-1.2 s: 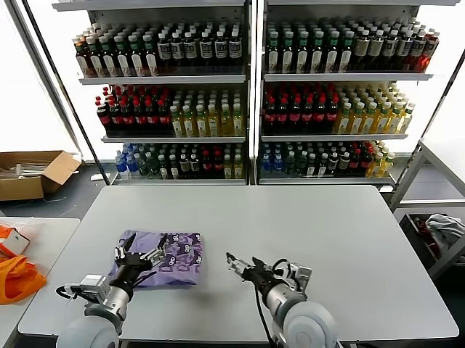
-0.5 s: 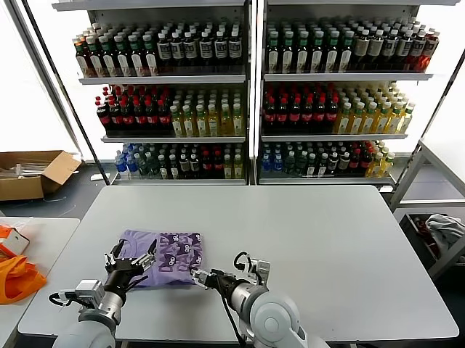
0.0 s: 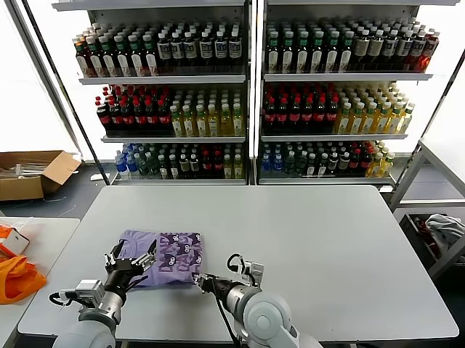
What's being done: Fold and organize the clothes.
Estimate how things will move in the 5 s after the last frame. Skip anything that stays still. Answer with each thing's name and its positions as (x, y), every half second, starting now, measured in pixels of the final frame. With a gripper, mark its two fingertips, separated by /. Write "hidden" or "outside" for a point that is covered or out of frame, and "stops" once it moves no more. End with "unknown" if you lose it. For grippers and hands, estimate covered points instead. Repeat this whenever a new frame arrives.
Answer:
folded purple printed T-shirt: (157, 259) (157, 259) (162, 262) (190, 272) (218, 279) (222, 280) stops
robot's left gripper: (126, 240)/(156, 239) (125, 242)/(155, 240) (127, 241)/(158, 240) (133, 242)/(163, 241) (134, 242)/(164, 241) (134, 241)/(164, 240) (136, 242)/(166, 241) (136, 246)/(166, 245) (134, 246)/(165, 244) stops
robot's right gripper: (202, 280)/(188, 278) (193, 282)/(191, 282) (205, 279)/(203, 279) (238, 280)/(236, 280) (269, 299)/(267, 299) (281, 288)/(265, 292) (269, 278)/(240, 288) (259, 291)/(231, 303) (258, 286)/(230, 298) (243, 265)/(215, 281) (228, 268)/(204, 287)

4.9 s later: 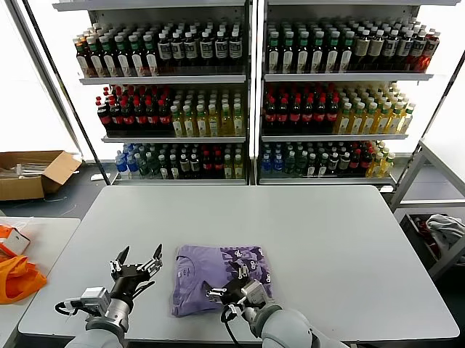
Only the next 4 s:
robot's left gripper: (131, 246)/(161, 244) (133, 247)/(163, 245) (134, 248)/(164, 246) (136, 250)/(167, 248) (138, 251)/(168, 249) (139, 249)/(169, 247) (144, 240)/(175, 239) (142, 237)/(174, 238) (138, 239)/(170, 240)
robot's right gripper: (229, 266)/(204, 285) (228, 273)/(203, 293) (232, 253)/(205, 270) (251, 254)/(224, 266) (257, 263)/(230, 270) (272, 245)/(244, 252) (324, 245)/(294, 247) (343, 247)/(311, 248) (348, 244)/(315, 244)

